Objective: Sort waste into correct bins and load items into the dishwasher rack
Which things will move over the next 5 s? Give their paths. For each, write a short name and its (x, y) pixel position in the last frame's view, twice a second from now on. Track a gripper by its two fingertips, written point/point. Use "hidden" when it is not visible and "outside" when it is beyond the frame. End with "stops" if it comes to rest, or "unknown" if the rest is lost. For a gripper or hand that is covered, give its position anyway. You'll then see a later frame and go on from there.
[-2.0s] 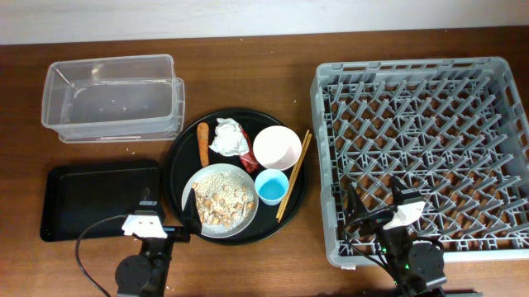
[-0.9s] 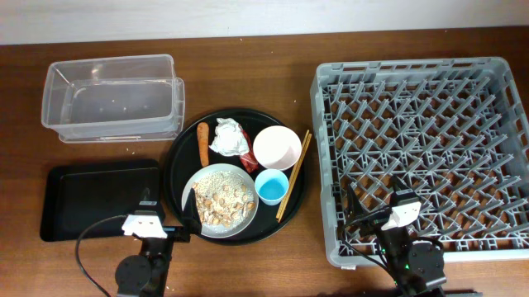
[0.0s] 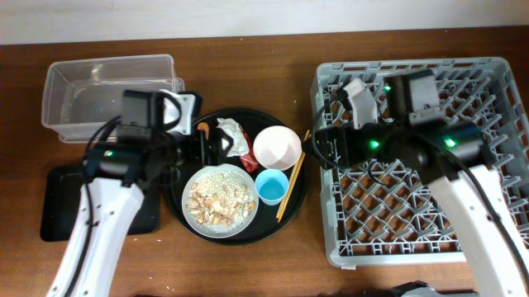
blue cup: (271, 186) (271, 186) (253, 136) (256, 123) (273, 110) (383, 161) (403, 175) (399, 183) hidden hidden hidden
robot's left gripper: (194, 141)/(231, 142) (250, 184)/(261, 188) (237, 136)/(237, 136) (237, 115)/(237, 115) (244, 121)/(242, 116) (234, 129)/(247, 124) (233, 129)/(247, 124) (233, 129)/(247, 125) (94, 113)/(152, 105) (91, 117)/(148, 109) (90, 117)/(148, 109)
robot's right gripper: (303, 147)/(337, 136) (329, 146)/(371, 154) (316, 141)/(347, 141) (256, 134)/(270, 112) (251, 137)/(258, 122) (408, 170)/(427, 180) (396, 168)/(422, 180) (379, 152)/(410, 160) (284, 151)/(297, 150) (291, 155)/(304, 154) (294, 151)/(296, 151)

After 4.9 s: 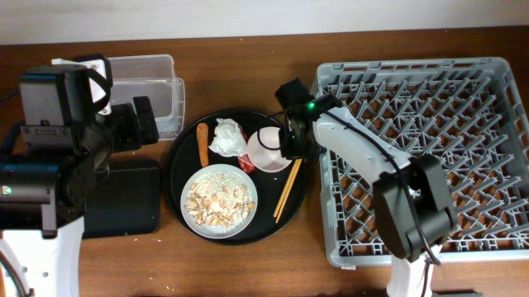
pale pink bowl: (270, 149) (280, 135) (441, 94) (422, 107) (403, 120) (384, 134) stops
wooden chopstick: (293, 179) (291, 177) (291, 177) (291, 177) (291, 177) (291, 177) (287, 171) (355, 128) hidden (337, 157) (337, 157)
wooden chopstick: (292, 174) (287, 172) (287, 172) (287, 172) (287, 172) (287, 172) (282, 171) (258, 172) (260, 172) (263, 172) (267, 172)
robot's right gripper: (294, 153)/(299, 152) (309, 129)/(309, 129) (449, 97)/(450, 97) (404, 113)/(413, 110) (272, 160)/(284, 159) (276, 174)/(287, 175) (282, 175)/(283, 175) (353, 130)/(355, 129) (277, 143)/(292, 139) (264, 171)/(265, 171) (280, 138)/(296, 135)

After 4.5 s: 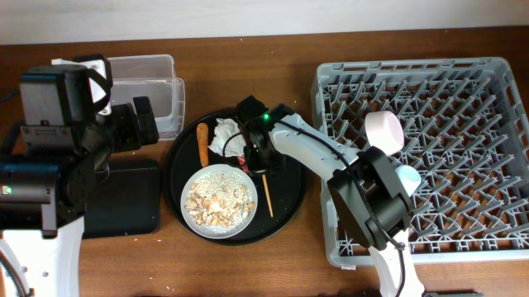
wooden chopstick: (263, 172) (267, 172) (271, 172) (306, 167) (339, 165) stops
crumpled white napkin: (229, 139) (229, 139) (229, 139) (229, 139) (229, 139) (229, 139) (229, 139) (229, 139) (229, 139) (229, 139) (221, 117)
robot's left gripper: (90, 117)/(148, 109) (90, 117)/(148, 109) (90, 117)/(148, 109) (90, 117)/(148, 109) (90, 118)/(148, 109) (91, 118)/(148, 109) (91, 118)/(148, 109) (91, 118)/(148, 109) (194, 120)/(229, 116) (234, 142)/(236, 142) (209, 103)/(209, 103)
robot's right gripper: (264, 171)/(265, 171) (280, 138)/(296, 135) (269, 172)/(270, 172) (327, 124)/(327, 124) (311, 134)/(356, 125) (414, 130)/(480, 129) (371, 177)/(414, 174) (366, 180)/(407, 177) stops

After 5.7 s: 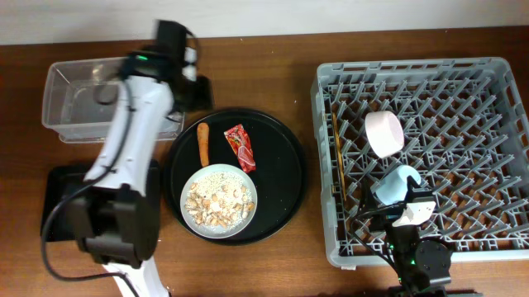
red wrapper: (241, 148) (239, 144) (237, 134) hidden (160, 100) stops
orange carrot: (203, 144) (203, 144) (203, 144) (203, 144) (203, 143) (175, 144) (127, 183) (129, 211) (130, 210) hidden hidden
grey plate: (219, 201) (219, 201) (219, 201) (219, 201) (219, 201) (219, 201) (219, 201) (219, 201) (216, 200) (182, 197) (130, 192)
rice and food scraps: (219, 202) (219, 202) (219, 202) (219, 202) (219, 202) (219, 202) (219, 202) (219, 202) (216, 203) (182, 202) (128, 201)
robot's left gripper: (184, 105)/(209, 102) (238, 157)/(255, 154) (204, 96)/(204, 96) (168, 109)/(190, 100) (199, 142)/(215, 141) (192, 123)/(197, 123) (118, 196)/(123, 193) (173, 167)/(201, 160) (250, 207)/(257, 209) (242, 190)/(242, 190) (163, 174)/(163, 174)

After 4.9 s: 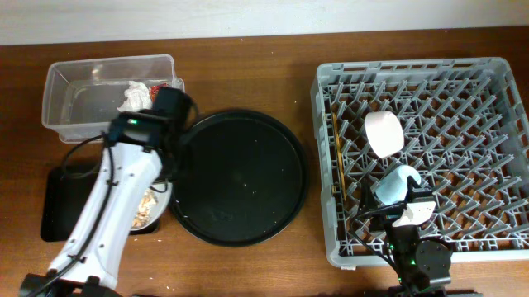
grey plate: (132, 192) (114, 188) (93, 186) (101, 169) (103, 172) (121, 167) (223, 127) (324, 87) (345, 101) (345, 123) (345, 123)
rice and food scraps: (131, 200) (107, 206) (83, 214) (87, 214) stops
robot's left gripper: (174, 175)/(174, 175) (146, 163)/(146, 163) (117, 163)/(117, 163) (126, 152)/(126, 152) (106, 163)/(106, 163) (106, 167)/(106, 167) (174, 125)/(174, 125) (349, 93)/(349, 93) (327, 116)/(352, 121) (225, 126)/(270, 140) (133, 147)/(191, 156)

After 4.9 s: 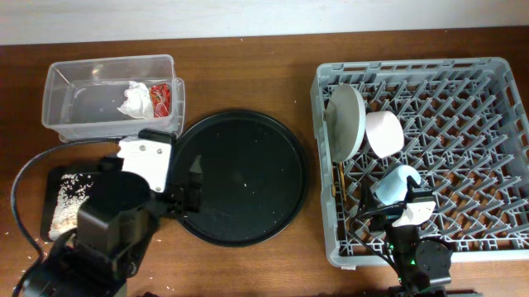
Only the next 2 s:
robot's left gripper: (140, 147)/(198, 158) (132, 180)/(182, 179) (136, 191)/(182, 187) stops

